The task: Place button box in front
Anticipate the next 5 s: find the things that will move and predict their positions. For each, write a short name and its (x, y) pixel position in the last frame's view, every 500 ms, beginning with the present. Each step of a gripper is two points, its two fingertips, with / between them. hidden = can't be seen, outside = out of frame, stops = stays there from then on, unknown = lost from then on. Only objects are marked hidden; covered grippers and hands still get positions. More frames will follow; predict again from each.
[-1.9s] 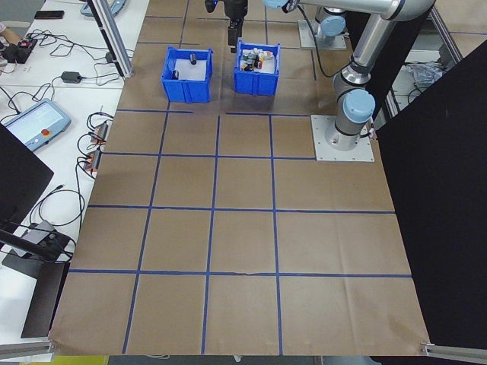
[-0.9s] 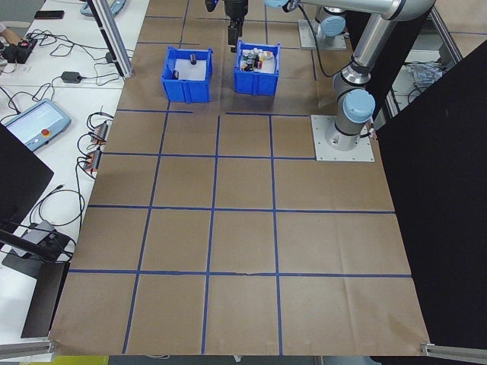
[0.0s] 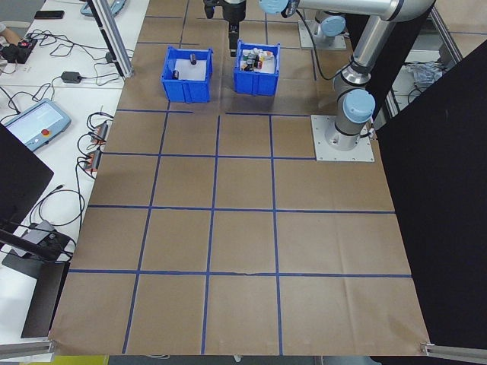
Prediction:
blue bin with buttons: (256, 70) (256, 70) (256, 70) (256, 70) (256, 70) (256, 70) (256, 70) (256, 70) (245, 72) (235, 74) (222, 74)
nearly empty blue bin with white liner: (187, 76) (187, 76) (187, 76) (187, 76) (187, 76) (187, 76) (187, 76) (187, 74) (183, 53) (179, 31) (179, 13)
left gripper: outside outside outside (196, 38)/(215, 43) (197, 56)/(217, 60) (198, 68)/(217, 71) (200, 69)/(214, 70) (202, 68)/(212, 68) (199, 47)/(207, 47) (197, 25)/(203, 26) (196, 8)/(199, 9)
right gripper: (233, 49)/(233, 56) (245, 52)/(252, 58) (257, 56)/(272, 59) (268, 59)/(289, 60) (270, 60)/(292, 61) (272, 61)/(292, 62) (271, 63)/(288, 64) (270, 66)/(284, 66) (263, 67)/(273, 68) (256, 68)/(262, 69) (245, 68)/(249, 70)

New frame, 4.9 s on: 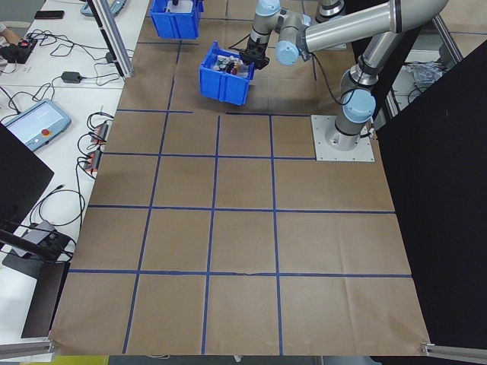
blue bin with buttons: (226, 75) (204, 71) (182, 67) (163, 64) (168, 67) (172, 71) stops
nearly empty blue bin with white liner: (176, 14) (193, 9) (210, 5) (225, 2) (232, 2) (239, 5) (242, 24) (244, 37) (247, 51) (248, 61) (248, 63)
left gripper: (196, 8)/(199, 9) outside outside outside outside outside (259, 17)/(263, 17) (262, 29)/(266, 29) (265, 41)/(269, 41) (267, 51)/(271, 51) (264, 53)/(272, 53)
right gripper: (250, 69)/(253, 71) (226, 65)/(230, 66) (202, 60)/(206, 61) (181, 56)/(186, 57) (182, 51)/(194, 54) (185, 45)/(202, 50) (198, 37)/(215, 44) (209, 37)/(220, 44) (219, 38)/(224, 45) (227, 40)/(229, 47) (231, 46)/(232, 53)

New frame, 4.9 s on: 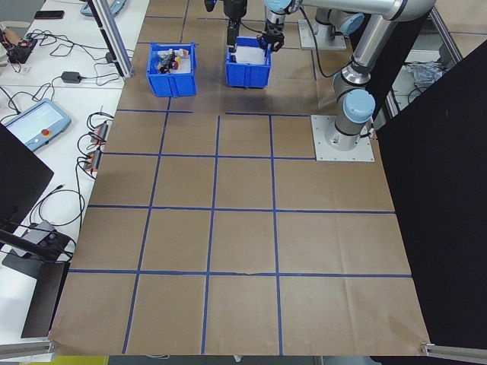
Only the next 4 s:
left gripper: (266, 54)/(272, 54) (259, 47)/(271, 49) (252, 41)/(270, 44) outside outside outside outside outside outside

